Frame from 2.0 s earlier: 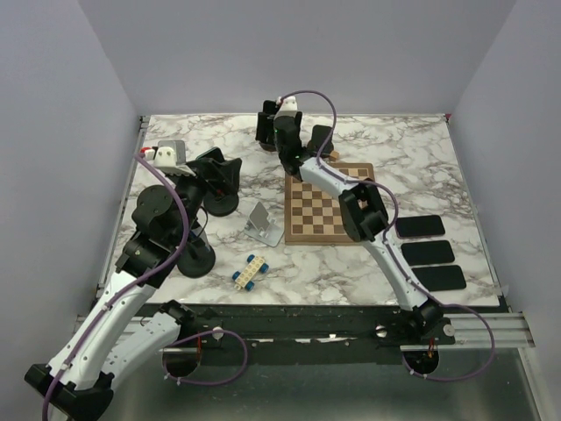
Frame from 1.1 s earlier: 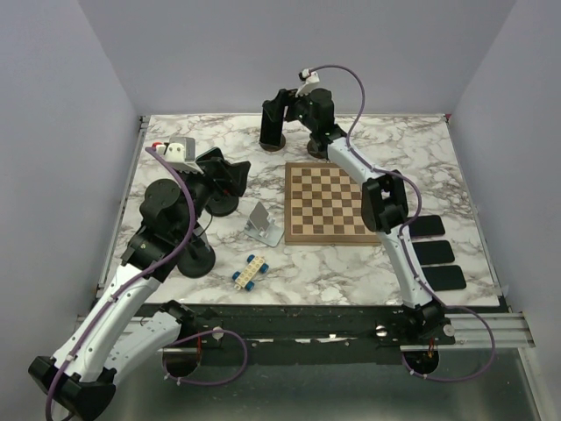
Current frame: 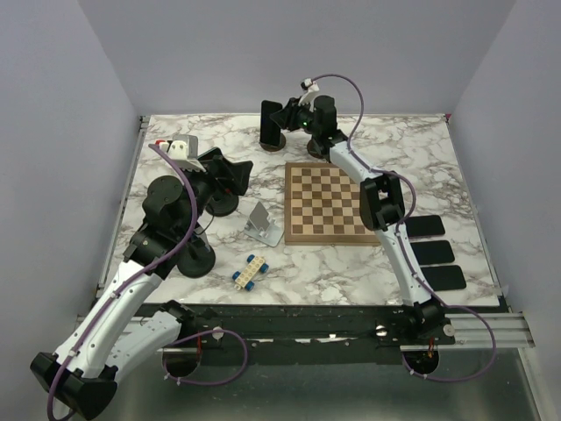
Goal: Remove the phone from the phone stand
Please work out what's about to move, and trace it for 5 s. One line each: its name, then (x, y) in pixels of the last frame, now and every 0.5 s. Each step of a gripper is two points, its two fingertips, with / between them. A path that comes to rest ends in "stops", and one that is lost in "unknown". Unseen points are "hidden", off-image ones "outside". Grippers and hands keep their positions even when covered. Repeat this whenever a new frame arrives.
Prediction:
black phone: (271, 123) (271, 123) (285, 117) (354, 143) (416, 172) (421, 192) (411, 202) (415, 208) stops
robot's right gripper: (269, 118)/(273, 117) (271, 117)/(272, 117) (286, 103)/(287, 103) (367, 152)/(368, 153) (431, 170)/(433, 172) (427, 192)/(428, 194) (421, 199)/(422, 201) (427, 208)/(427, 210) (427, 207)/(427, 209) (426, 208)/(426, 211) (426, 206)/(425, 216)

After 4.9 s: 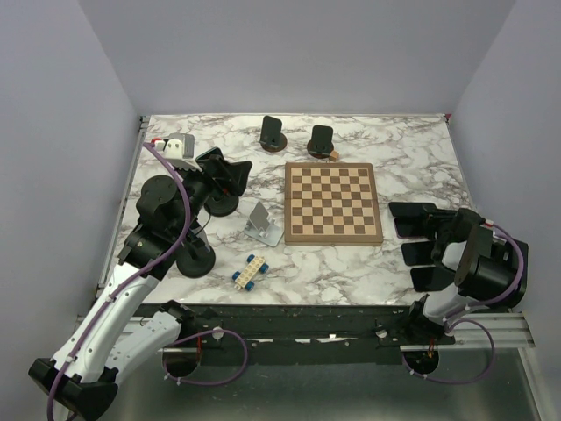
robot's left gripper: (221, 159)/(250, 161) (222, 159)/(250, 161) (222, 160)/(250, 162) (222, 160)/(250, 161) (220, 159)/(249, 161) (205, 154)/(237, 156) (172, 177)/(207, 178) (151, 209)/(186, 207) (154, 211)/(189, 208) stops
robot's right gripper: (426, 206)/(425, 215) (427, 202)/(428, 215) (422, 201)/(423, 214) (423, 198)/(425, 214) (421, 181)/(432, 198) (326, 177)/(347, 176) (239, 190)/(263, 181) (202, 167)/(230, 157) (194, 175)/(223, 162) (197, 170)/(226, 159) (194, 169)/(221, 157)

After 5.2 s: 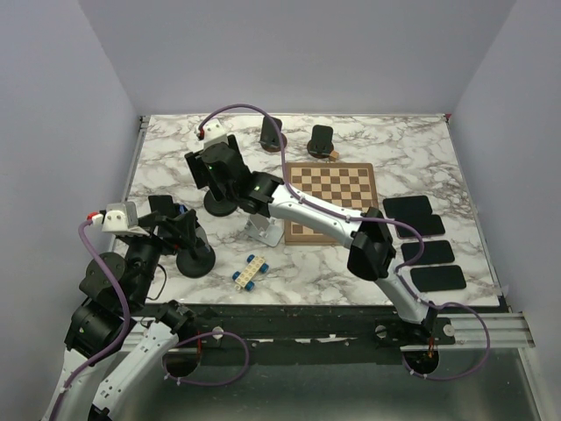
dark phone with teal edge: (214, 172) (219, 171) (232, 166) (241, 161) (243, 160) (242, 160) (240, 160) (240, 161) (244, 162) (254, 162) (256, 163)
black round-base clamp stand: (219, 188) (221, 187) (225, 184) (227, 181) (228, 181) (227, 181) (226, 181) (225, 182) (232, 183) (249, 185) (252, 185)
robot's left gripper: (159, 211)/(192, 209) (169, 199)/(202, 198) (172, 175)/(205, 171) (186, 172)/(213, 167) (207, 166)/(229, 166) (221, 163)/(233, 164) (224, 161)/(236, 161) (229, 159)/(235, 159) (233, 160)/(239, 160) (242, 164)/(247, 164) (243, 166)/(248, 166)
robot's right gripper: (195, 169)/(220, 158) (199, 166)/(222, 156) (221, 150)/(242, 144) (226, 145)/(247, 141) (226, 145)/(246, 142) (226, 145)/(245, 142) (223, 146)/(243, 143) (223, 145)/(243, 142) (229, 146)/(251, 143) (240, 148)/(263, 144) (244, 149)/(267, 145)

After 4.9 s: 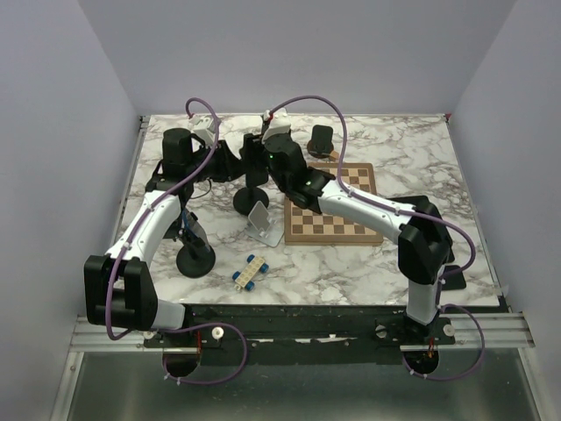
dark phone with teal edge: (256, 163) (257, 163) (257, 164) (257, 165) (256, 166) (256, 168) (255, 169) (254, 171) (260, 171) (265, 172) (281, 173)
black round-base clamp stand: (252, 185) (252, 185) (252, 185) (252, 185) (251, 186) (250, 188) (243, 186) (233, 181) stops
robot's left gripper: (243, 166)/(248, 166) (243, 167)/(248, 167) (244, 168)/(248, 168) (244, 169)/(249, 170) (243, 172)/(248, 172) (243, 174)/(248, 174) (241, 175)/(246, 175) (225, 167)/(230, 166) (219, 164)/(233, 162) (205, 147)/(225, 146) (202, 137)/(223, 138)
robot's right gripper: (244, 149)/(267, 145) (244, 151)/(266, 145) (244, 153)/(264, 144) (244, 156)/(262, 146) (243, 159)/(260, 148) (242, 162)/(258, 151) (243, 164)/(258, 152) (240, 168)/(254, 156) (248, 160)/(263, 150) (252, 164)/(268, 155) (269, 162)/(288, 156)

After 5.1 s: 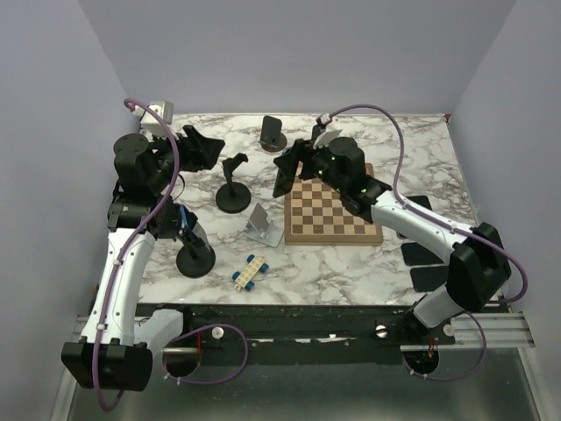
dark phone with teal edge: (285, 174) (352, 168) (371, 172) (389, 176) (402, 179) (400, 181) stops
robot's right gripper: (278, 158)/(297, 155) (361, 147)/(373, 162) (401, 162)/(403, 183) (400, 168)/(400, 188) (411, 174)/(410, 194) (411, 174)/(409, 194) (413, 176)/(412, 196) (413, 174)/(413, 198) (413, 172)/(413, 198) (401, 139)/(414, 164) (315, 147)/(341, 150)

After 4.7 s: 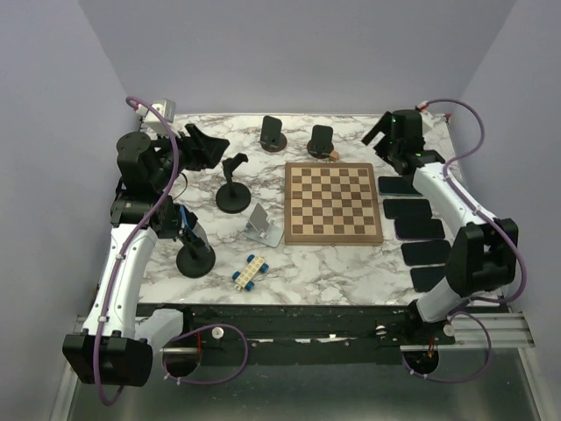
black round-base clamp stand: (194, 246) (194, 246) (194, 246) (194, 246) (194, 246) (194, 246) (193, 244) (189, 237) (195, 227) (210, 220) (220, 217)
blue-edged phone: (193, 230) (193, 230) (193, 230) (193, 230) (193, 230) (193, 230) (194, 228) (194, 221) (200, 212) (212, 203) (221, 199)
robot's left gripper: (209, 139)/(228, 139) (209, 139)/(228, 140) (193, 139)/(214, 138) (172, 141)/(197, 135) (171, 141)/(197, 134) (171, 141)/(196, 134) (171, 141)/(197, 134) (155, 146)/(183, 137) (124, 180)/(155, 167) (167, 217)/(191, 210) (202, 223)/(219, 221)
robot's right gripper: (367, 138)/(389, 155) (285, 163)/(307, 155) (221, 223)/(225, 199) (194, 230)/(191, 203) (188, 237)/(183, 211) (184, 241)/(179, 218) (183, 237)/(181, 217) (180, 216)/(191, 199) (189, 200)/(209, 190) (202, 197)/(223, 187) (207, 194)/(227, 184)

